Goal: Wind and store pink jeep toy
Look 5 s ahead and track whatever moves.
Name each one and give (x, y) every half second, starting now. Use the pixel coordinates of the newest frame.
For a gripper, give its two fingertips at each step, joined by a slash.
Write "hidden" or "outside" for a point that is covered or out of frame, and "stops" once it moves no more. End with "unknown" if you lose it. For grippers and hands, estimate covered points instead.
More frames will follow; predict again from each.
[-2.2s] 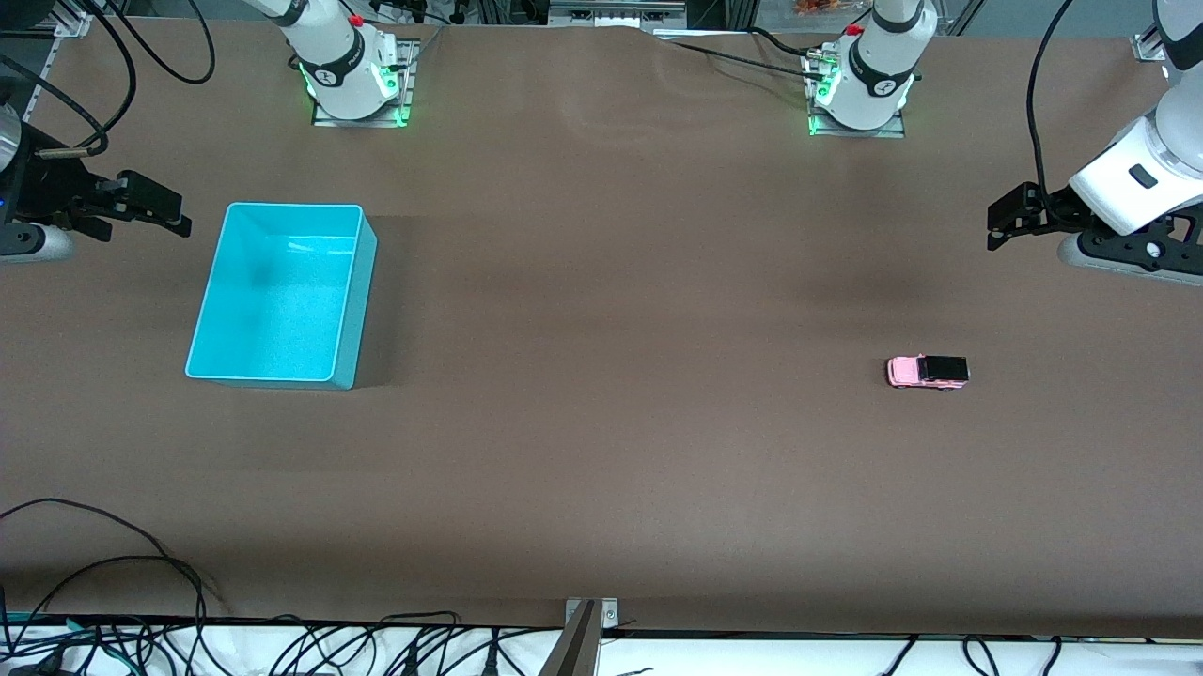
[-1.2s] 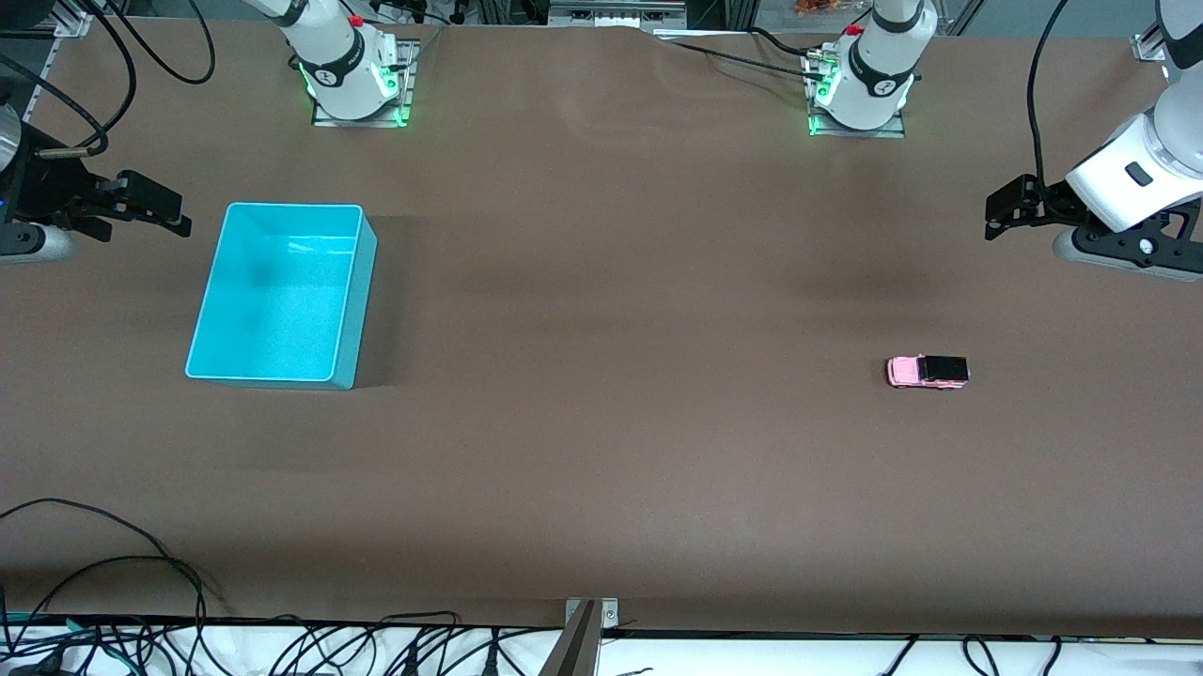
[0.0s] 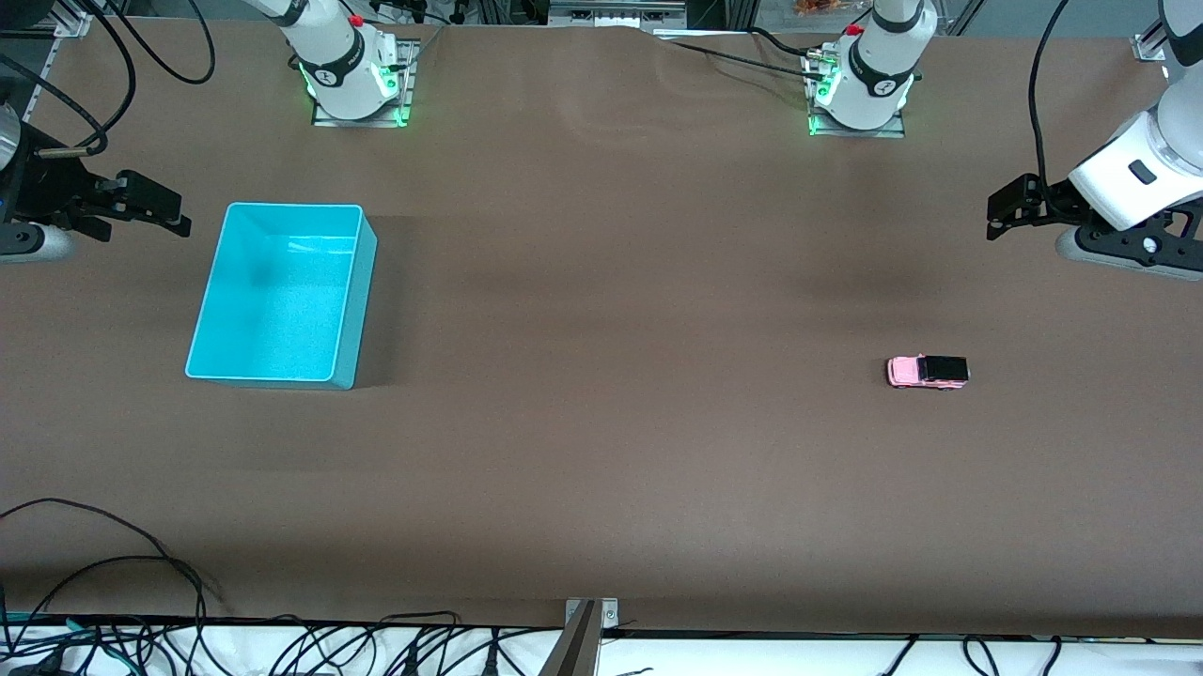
robot's left gripper: (993, 232)/(1069, 246) (993, 232)/(1069, 246) (994, 235)/(1070, 250) (994, 236)/(1070, 250) (992, 243)/(1063, 268) (999, 252)/(1053, 297) (986, 302)/(1014, 357) (950, 344)/(958, 397) (940, 350)/(943, 399) (938, 349)/(941, 397) (930, 361)/(932, 390)

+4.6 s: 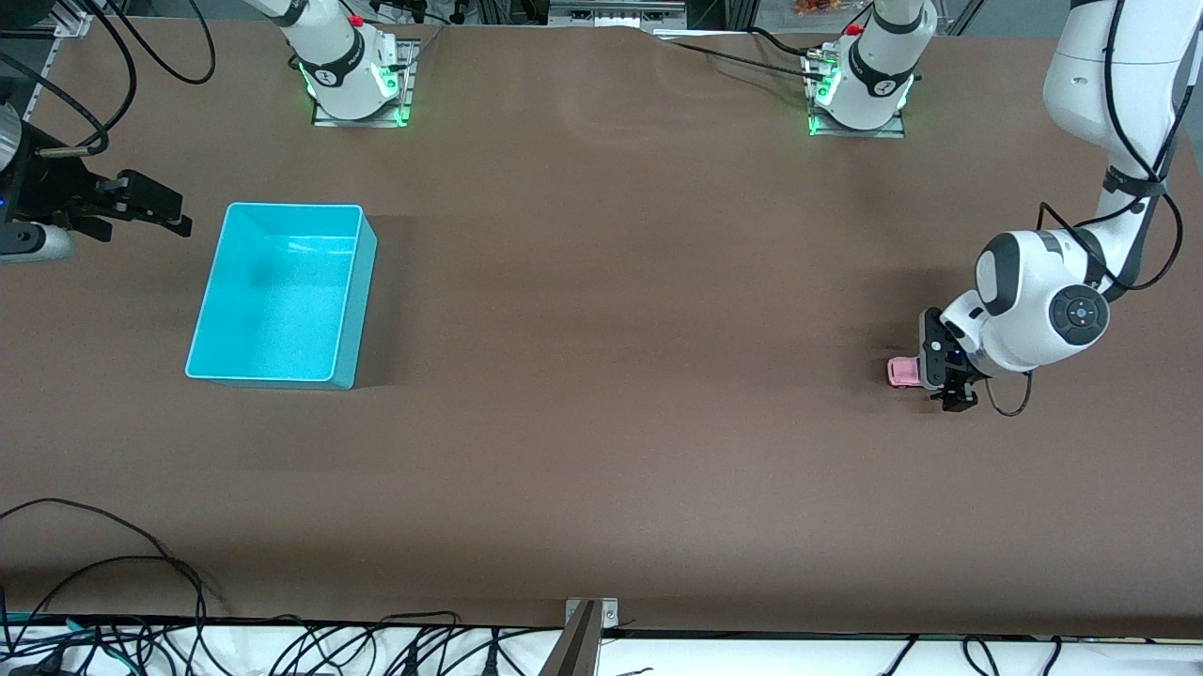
pink jeep toy: (929, 372) (929, 372) (929, 372) (984, 369) (1031, 366) (1042, 366) (1042, 366) (1021, 366) (973, 364) (879, 361) (765, 355)
robot's left gripper: (935, 349)/(937, 397) (930, 363)/(931, 389) (930, 361)/(931, 386) (982, 355)/(984, 381) (1037, 356)/(1040, 381) (1043, 356)/(1047, 381) (1048, 356)/(1052, 381) (1063, 345)/(1072, 393) (1114, 334)/(1128, 387) (1105, 328)/(1125, 385) (1093, 306)/(1124, 364)

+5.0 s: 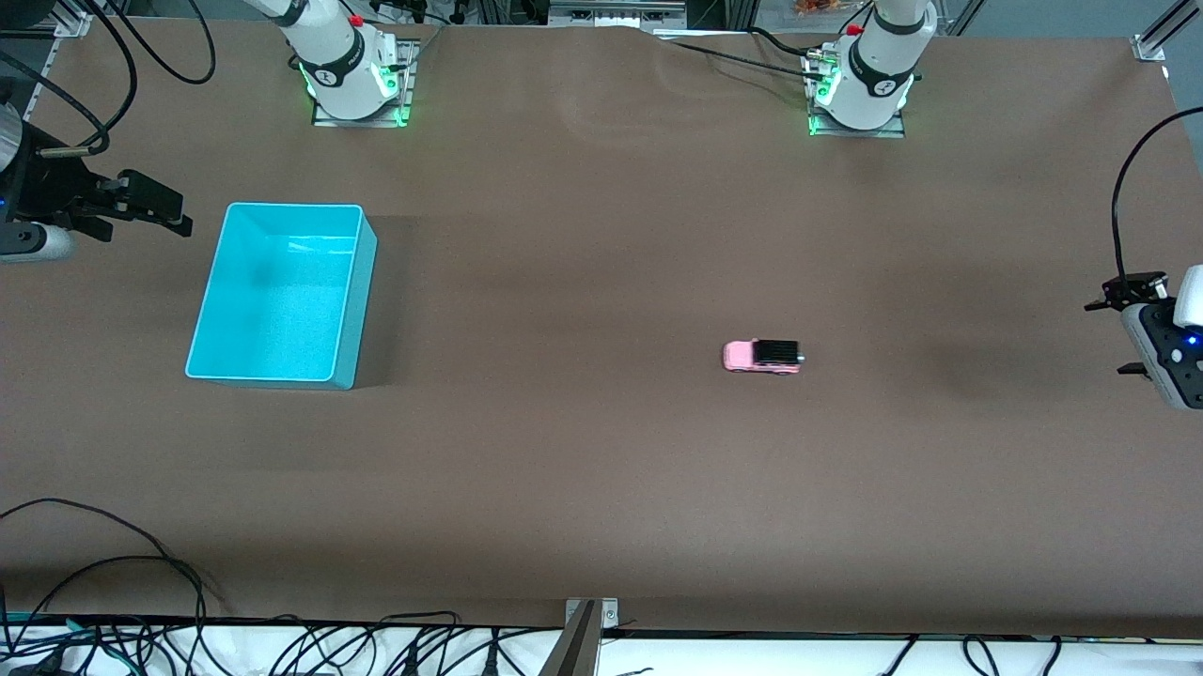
pink jeep toy: (763, 355) (641, 350) (540, 344) (454, 340) (421, 338) stops
robot's left gripper: (1093, 306)/(1124, 363) (1073, 292)/(1119, 348) (1055, 319)/(1124, 366) (1044, 305)/(1123, 329) (1051, 293)/(1130, 313) (1053, 244)/(1128, 263) (1034, 227)/(1107, 247) (1029, 230)/(1101, 247) (1024, 230)/(1100, 247) (1029, 232)/(1105, 245) (1033, 236)/(1111, 249)
robot's right gripper: (116, 236)/(189, 231) (117, 236)/(189, 231) (116, 236)/(189, 231) (117, 236)/(189, 231) (132, 224)/(203, 218) (186, 236)/(255, 211) (274, 288)/(318, 235) (369, 340)/(386, 285) (412, 360)/(417, 310) (417, 356)/(421, 312) (422, 352)/(424, 326)

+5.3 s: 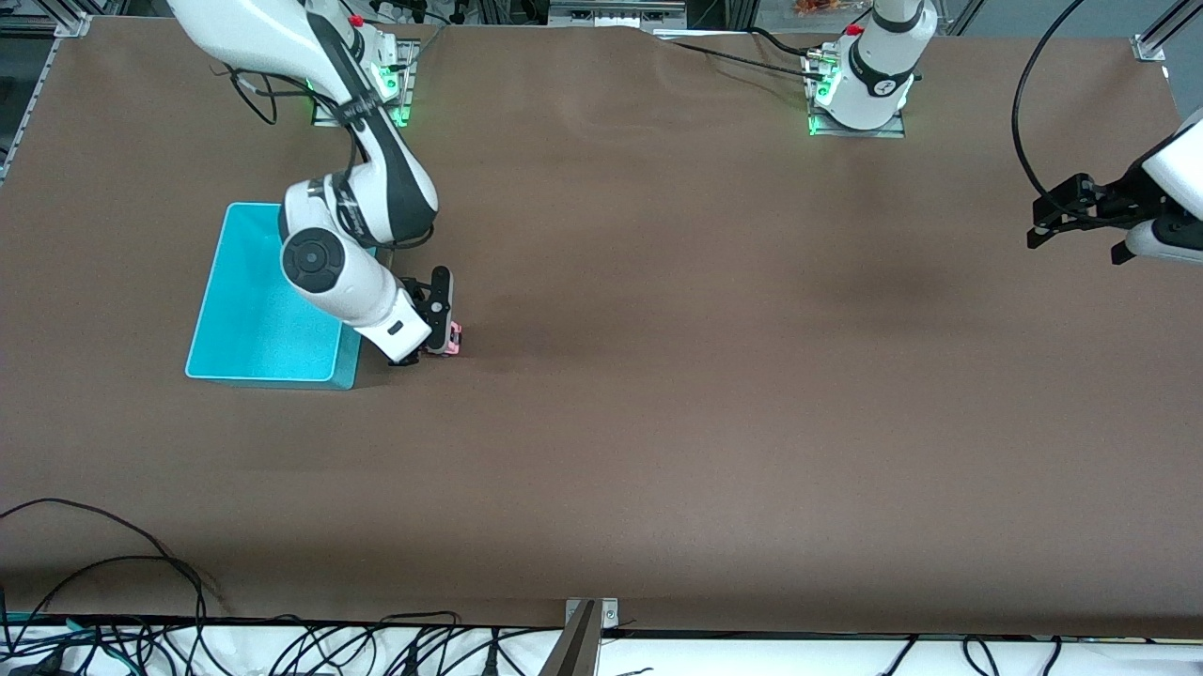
pink jeep toy: (423, 336) (346, 302) (273, 269) (273, 263) (283, 270) (294, 276) stops
robot's left gripper: (1034, 241)/(1112, 255) (1039, 243)/(1118, 256) (1037, 247)/(1114, 258) (1041, 248)/(1119, 257) (1036, 248)/(1114, 258) (1038, 250)/(1116, 259) (1040, 260)/(1118, 270) stops
robot's right gripper: (419, 348)/(422, 321) (328, 315)/(331, 284) (269, 283)/(267, 252) (272, 274)/(273, 247) (281, 284)/(282, 259) (294, 289)/(295, 264) (289, 301)/(292, 255) (253, 313)/(274, 262) (201, 302)/(258, 264) (114, 275)/(191, 246) (87, 274)/(169, 248)

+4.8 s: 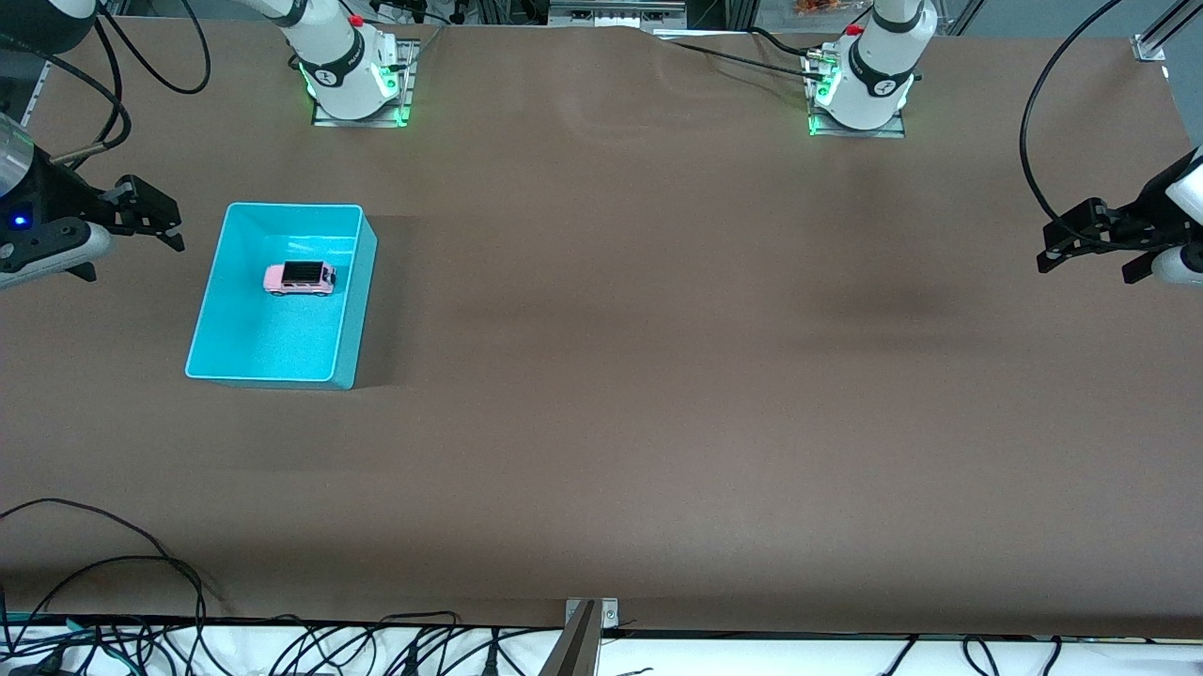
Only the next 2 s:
robot's right gripper: (98, 274)/(178, 247) (94, 268)/(176, 250) (69, 239)/(148, 234) (85, 226)/(163, 228) (91, 233)/(169, 235)

